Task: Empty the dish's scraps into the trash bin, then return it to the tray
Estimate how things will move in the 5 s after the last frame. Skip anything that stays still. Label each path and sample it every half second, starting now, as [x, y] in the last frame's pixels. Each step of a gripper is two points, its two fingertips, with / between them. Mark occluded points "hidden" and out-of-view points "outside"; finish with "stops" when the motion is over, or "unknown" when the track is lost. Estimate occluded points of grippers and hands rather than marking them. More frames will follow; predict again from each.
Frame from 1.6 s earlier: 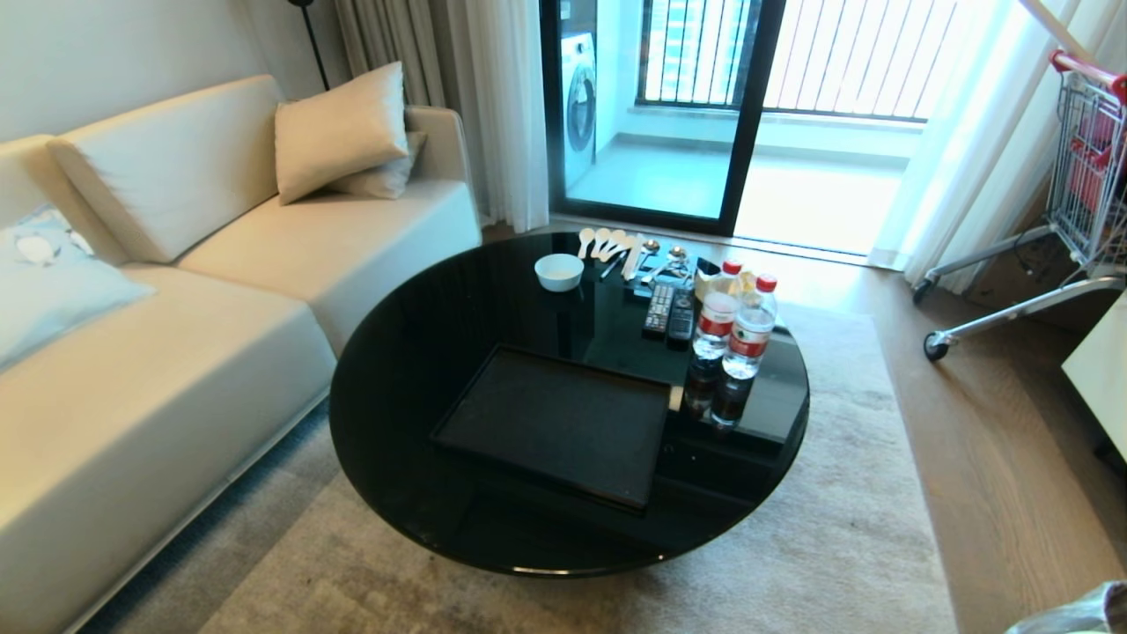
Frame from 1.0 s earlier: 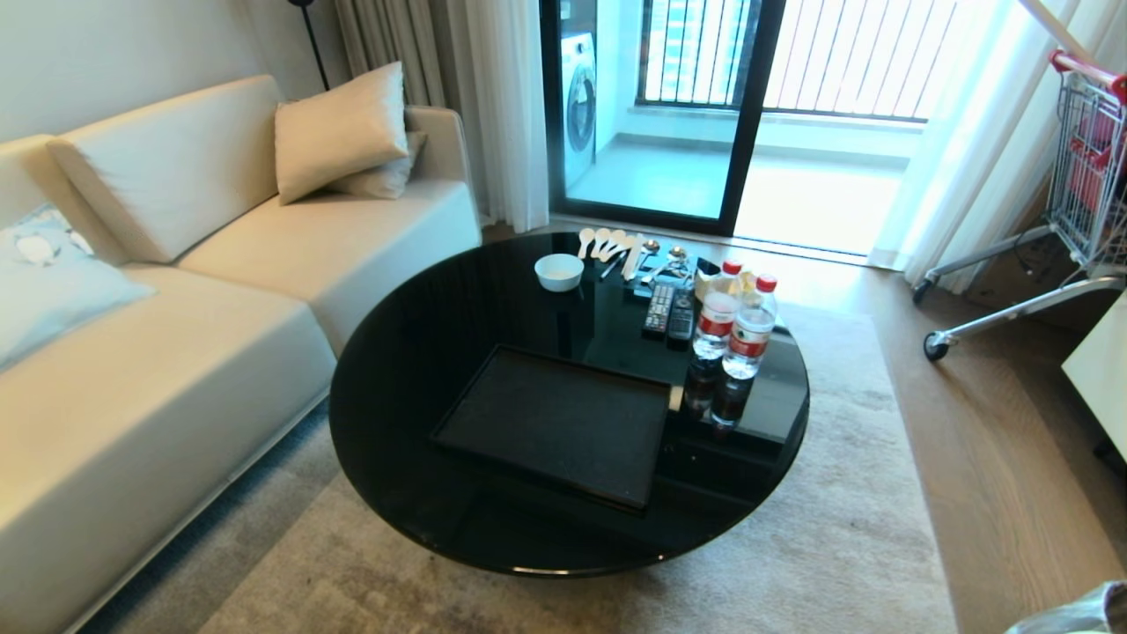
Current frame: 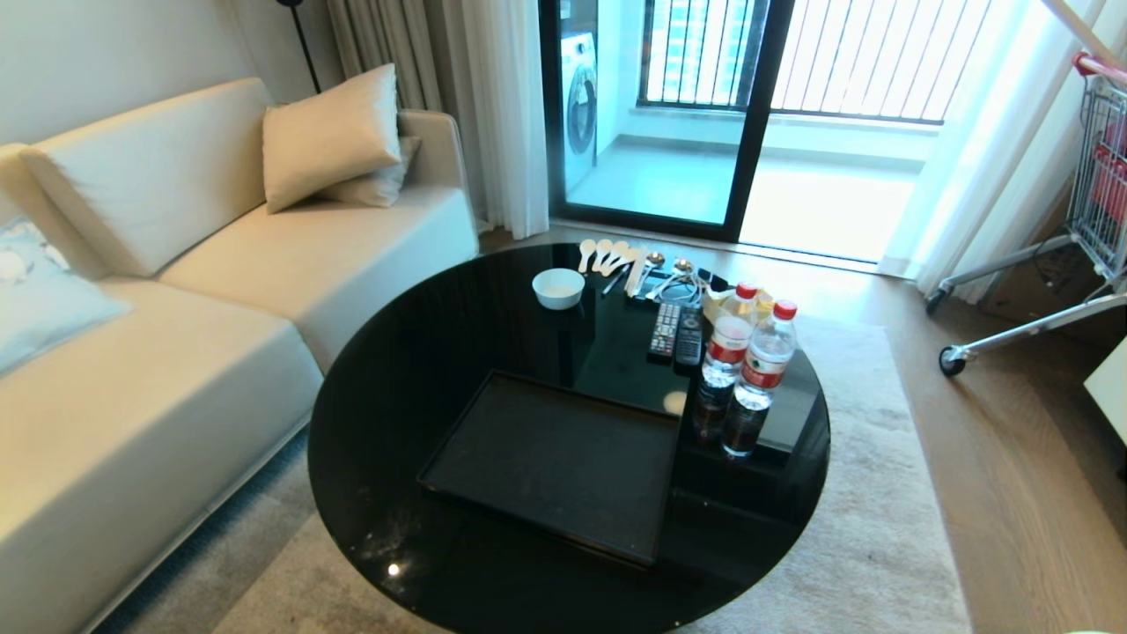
white bowl: [1087, 632] [1087, 632] hidden [1001, 481] [796, 324] [657, 384] [613, 429] [608, 435] [608, 435] [609, 442] [612, 443]
robot's right gripper: outside outside outside [1060, 422]/[1065, 421] [797, 305]/[800, 305] [684, 371]/[687, 370] [647, 425]/[651, 424] [645, 434]/[648, 434] [642, 431]/[645, 432] [644, 441]/[647, 441] [650, 444]/[653, 445]

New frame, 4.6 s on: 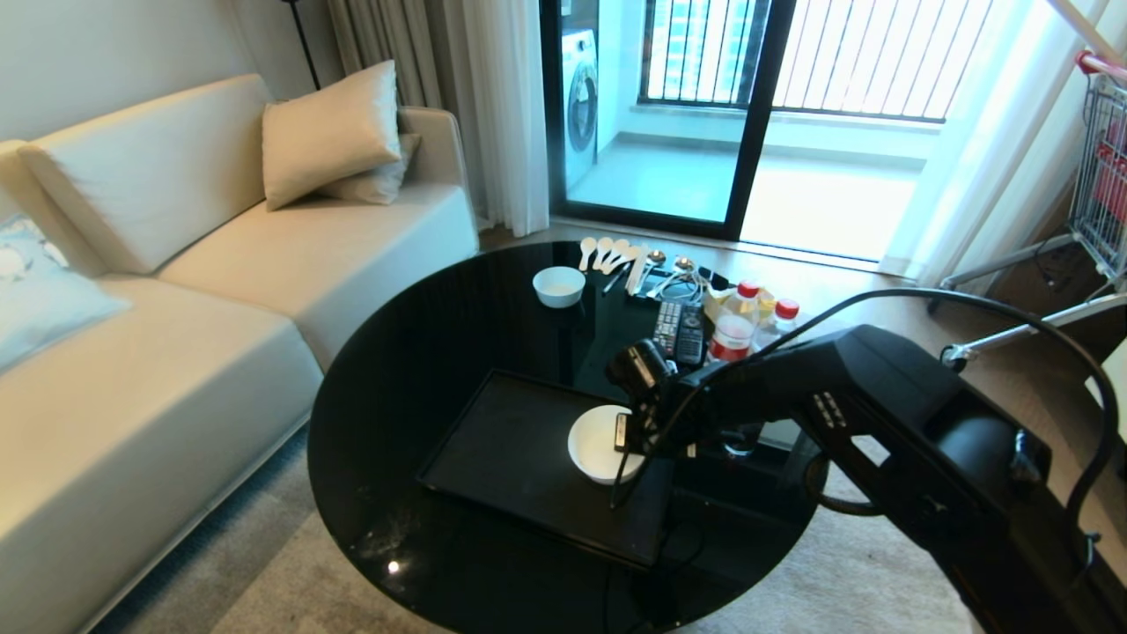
robot's right gripper: [645, 442]/[648, 442] [651, 444]/[654, 444] [637, 437]/[668, 440] [637, 407]/[691, 413] [666, 332]/[734, 344] [817, 342]/[820, 343] [967, 420]/[970, 421] [1034, 517]/[1037, 517] outside outside outside

